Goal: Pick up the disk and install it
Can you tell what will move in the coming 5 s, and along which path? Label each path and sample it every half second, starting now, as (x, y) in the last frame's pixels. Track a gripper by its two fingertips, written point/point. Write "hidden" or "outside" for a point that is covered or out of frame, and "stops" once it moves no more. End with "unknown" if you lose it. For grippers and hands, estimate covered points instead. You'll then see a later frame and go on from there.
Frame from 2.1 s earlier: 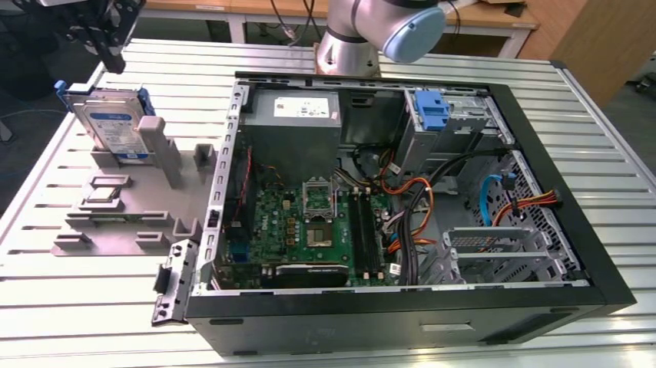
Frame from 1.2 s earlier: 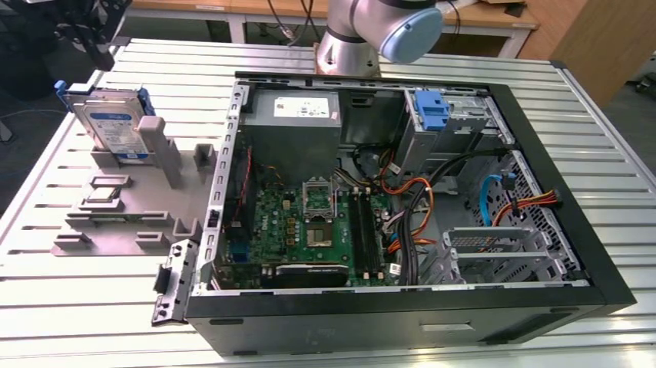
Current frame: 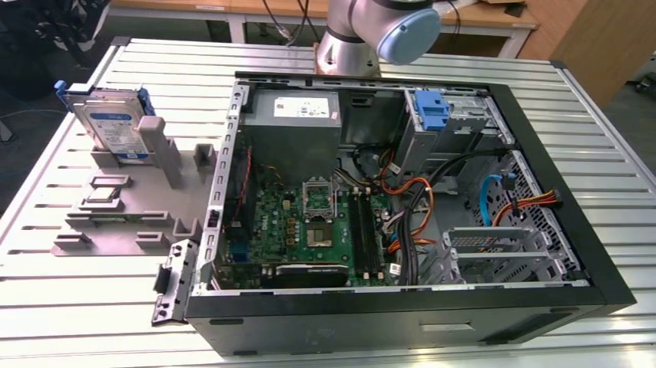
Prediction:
gripper: (91, 66)/(91, 66) (84, 66)/(84, 66) (77, 65)/(77, 65) stops

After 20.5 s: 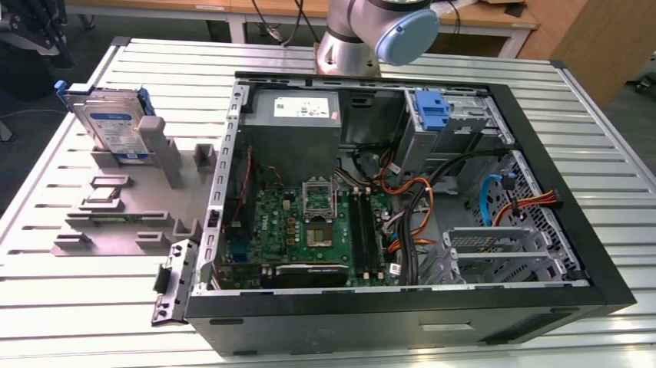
gripper: (66, 68)/(66, 68) (66, 68)/(66, 68) (66, 68)/(66, 68) (66, 68)/(66, 68) (66, 68)/(66, 68) (65, 68)/(65, 68) (65, 69)/(65, 70) (66, 71)/(66, 71) (67, 70)/(66, 75) (71, 68)/(67, 81) (74, 66)/(66, 88)

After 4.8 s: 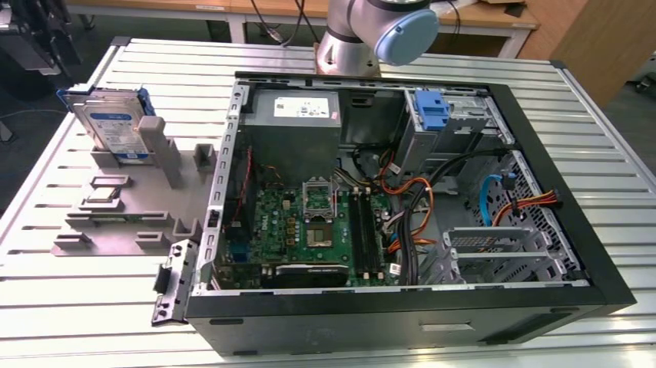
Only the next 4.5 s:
gripper: (73, 67)/(67, 86) (75, 67)/(66, 92) (79, 72)/(69, 98) (82, 77)/(72, 103) (84, 80)/(74, 105) (86, 83)/(75, 108) (88, 86)/(77, 111) (90, 88)/(78, 114) (91, 91)/(79, 116) (92, 95)/(82, 117)

